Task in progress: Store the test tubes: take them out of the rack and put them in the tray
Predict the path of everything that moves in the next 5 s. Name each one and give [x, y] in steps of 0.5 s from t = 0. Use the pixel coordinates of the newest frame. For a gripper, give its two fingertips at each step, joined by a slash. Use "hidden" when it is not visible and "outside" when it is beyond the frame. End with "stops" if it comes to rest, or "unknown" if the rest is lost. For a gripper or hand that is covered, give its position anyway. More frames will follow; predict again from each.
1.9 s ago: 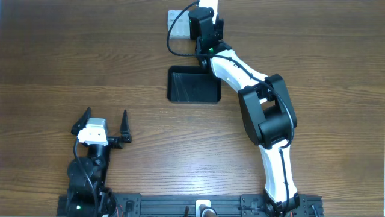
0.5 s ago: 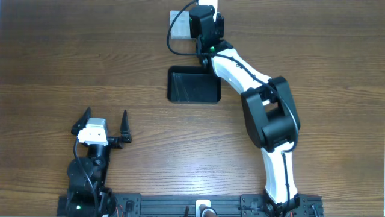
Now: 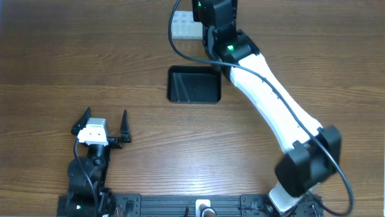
right gripper: [203, 8]/[207, 8] [196, 57]/[200, 57] [187, 89]/[191, 89] [186, 93]/[193, 93] [189, 78]/[198, 78] [199, 39]/[209, 40] [202, 14]/[214, 14] [202, 11]/[213, 11] [203, 11]/[212, 11] stops

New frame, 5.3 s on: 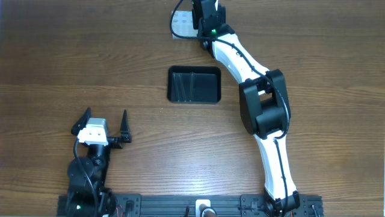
clear test tube: hidden hidden hidden [203, 66] [203, 77] [205, 85] [209, 86] [212, 87] stops
right gripper: [206, 11]/[210, 11] [206, 11]/[210, 11] [218, 5]/[221, 5] [206, 53]/[209, 54] [201, 84]/[205, 84] [201, 88]/[206, 88] [201, 83]/[207, 83] [201, 78]/[209, 78] [248, 53]/[283, 42] [255, 77]/[291, 70] [262, 100]/[299, 97]

